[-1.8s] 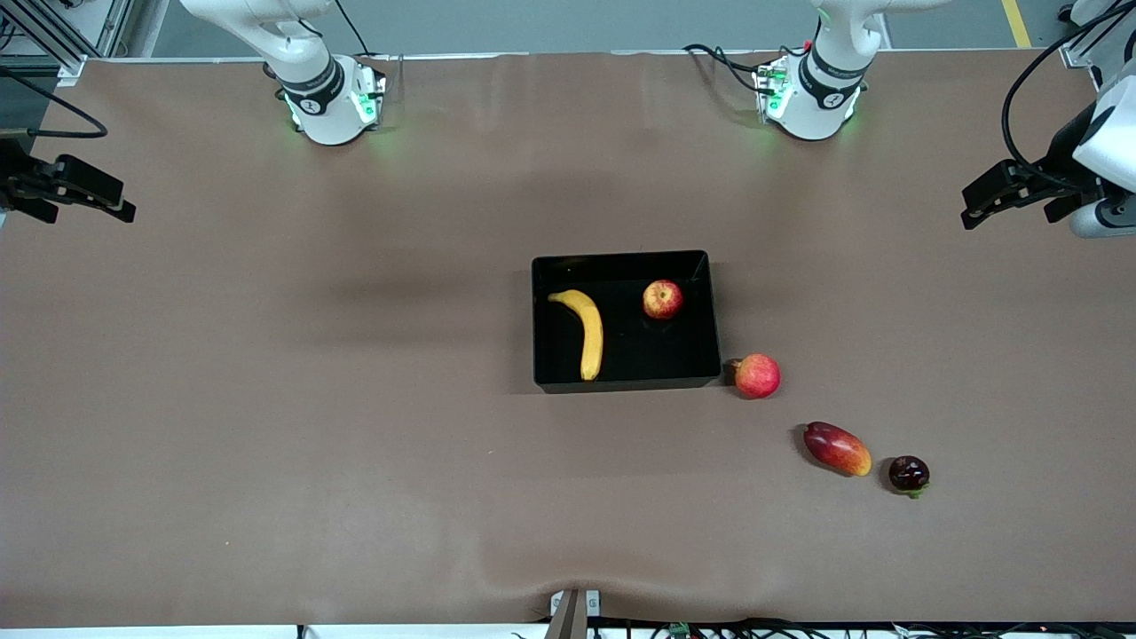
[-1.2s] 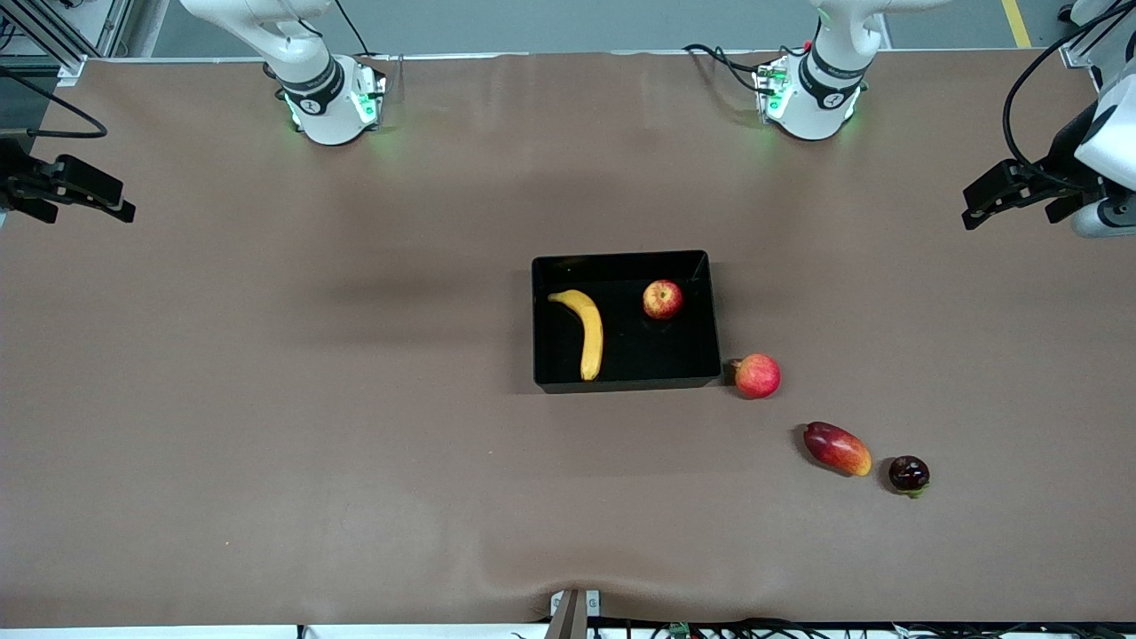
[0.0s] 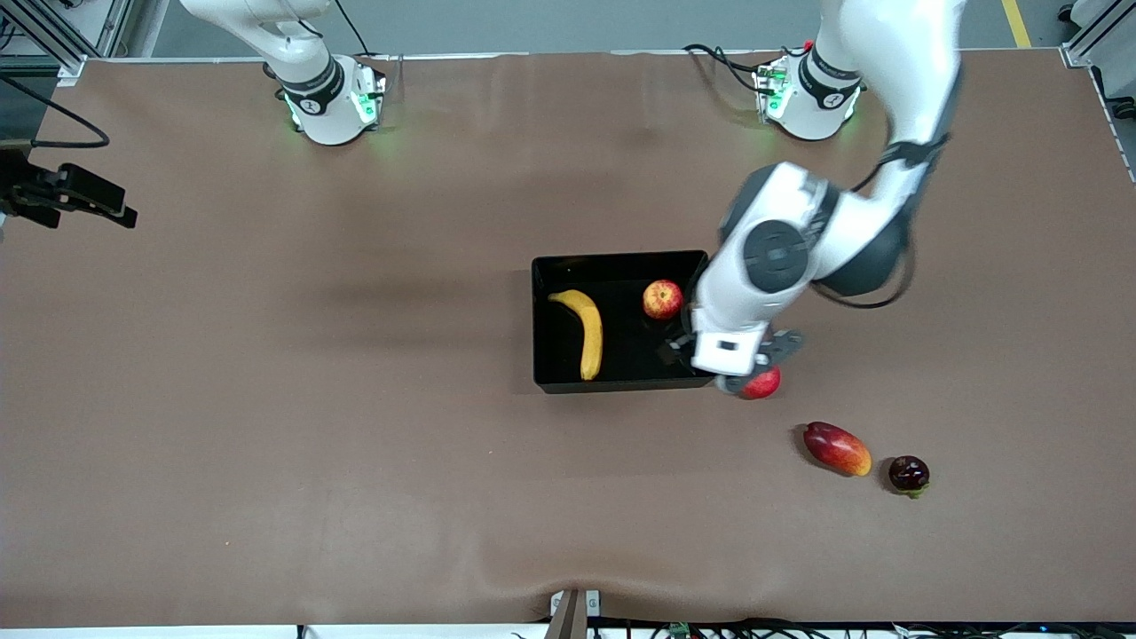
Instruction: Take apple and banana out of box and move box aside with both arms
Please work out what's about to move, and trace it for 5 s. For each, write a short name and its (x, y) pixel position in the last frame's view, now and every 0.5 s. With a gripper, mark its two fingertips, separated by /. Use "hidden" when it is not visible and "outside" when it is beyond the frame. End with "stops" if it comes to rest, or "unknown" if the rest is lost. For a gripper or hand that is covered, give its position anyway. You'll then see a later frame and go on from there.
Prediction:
red-yellow apple: (662, 298) hidden hidden (662, 298) (670, 324) (822, 367) (902, 371) (942, 368) (927, 371) stops
robot's left gripper: (675, 353)/(719, 322) (646, 332)/(680, 298) (647, 322)/(677, 288) (653, 320)/(681, 287) (658, 342)/(681, 315) (816, 394)/(845, 367) (935, 387)/(969, 369) (935, 383)/(967, 372) (920, 386)/(952, 376) (910, 399)/(956, 385) (806, 383)/(855, 370)
robot's right gripper: (62, 221)/(133, 221) (69, 229)/(139, 229) (94, 253)/(160, 254) (95, 259)/(161, 259) (94, 259)/(161, 260) (93, 260)/(160, 260) (80, 269)/(148, 270) (73, 270)/(142, 271) (67, 287)/(138, 288) (130, 309)/(190, 307) (162, 331)/(217, 329)

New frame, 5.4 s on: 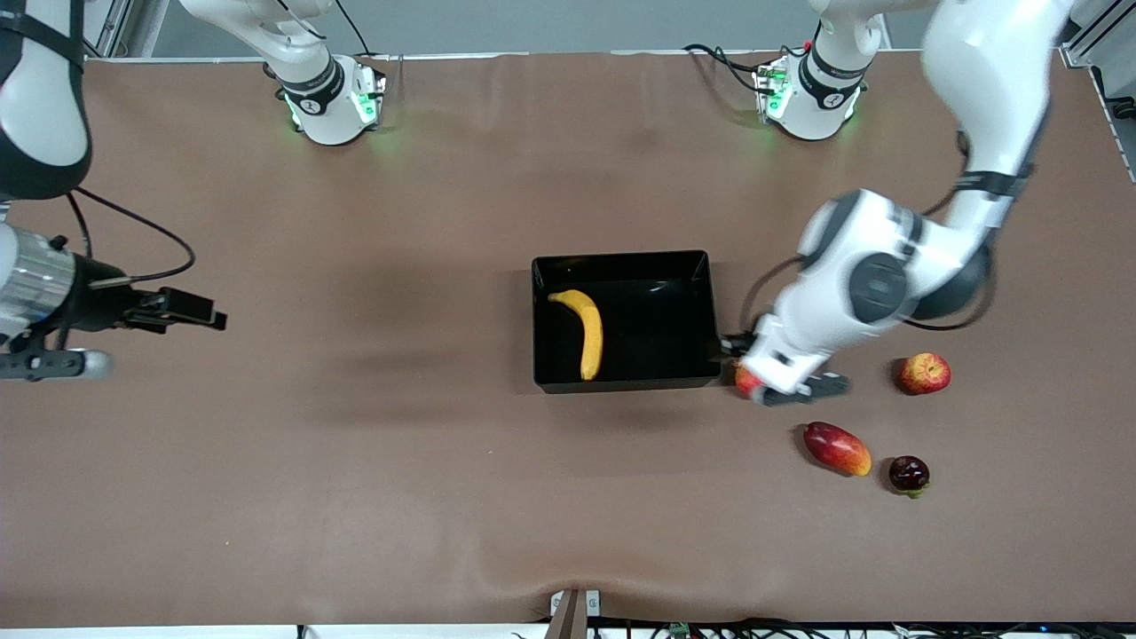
yellow banana: (586, 328) (586, 328) (586, 328) (584, 328) (589, 337) (643, 357) (760, 361) (831, 349) stops
robot's left gripper: (714, 355)/(766, 346) (609, 336)/(657, 325) (572, 322)/(616, 311) (570, 318)/(606, 310) (579, 328)/(598, 324) (623, 350)/(644, 343) (753, 354)/(774, 345) (831, 337)/(850, 326) (824, 332)/(841, 322) (817, 346)/(847, 326) (817, 368)/(862, 341)
robot's right gripper: (170, 325)/(225, 322) (219, 271)/(273, 262) (291, 214)/(344, 193) (301, 209)/(353, 185) (305, 222)/(355, 201) (300, 249)/(350, 230) (350, 313)/(398, 294) (413, 367)/(461, 345) (501, 361)/(547, 342) (534, 334)/(579, 316) (527, 339)/(575, 325)

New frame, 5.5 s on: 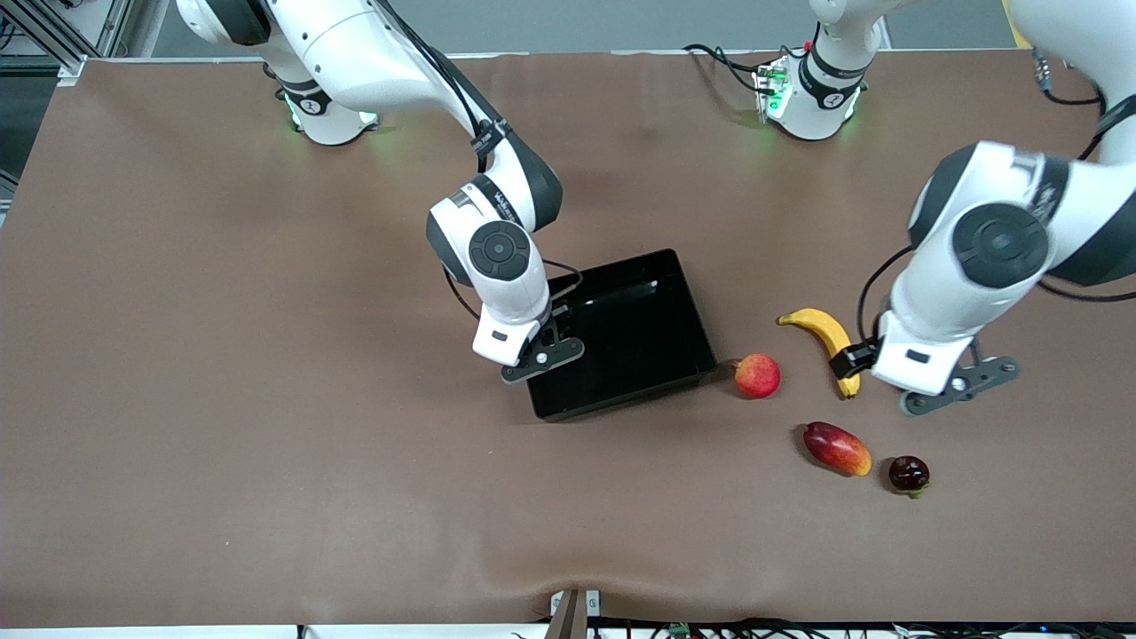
black rectangular box: (611, 335) (610, 336) (596, 341) (521, 375) (357, 401) (256, 389) (214, 380) stops
robot's left gripper: (850, 372)/(909, 347) (909, 363)/(978, 340) (927, 352)/(998, 332) (952, 303)/(1027, 290) (957, 242)/(1031, 232) (951, 211)/(1025, 204) (956, 215)/(1030, 208) (956, 236)/(1030, 230) stops
robot's right gripper: (511, 353)/(558, 334) (503, 357)/(542, 339) (508, 360)/(513, 359) (421, 385)/(424, 384) (254, 415)/(257, 414) (141, 390)/(144, 389) (111, 369)/(115, 369) (83, 389)/(117, 387) (120, 376)/(175, 381) (129, 302)/(193, 309) (66, 251)/(137, 252)

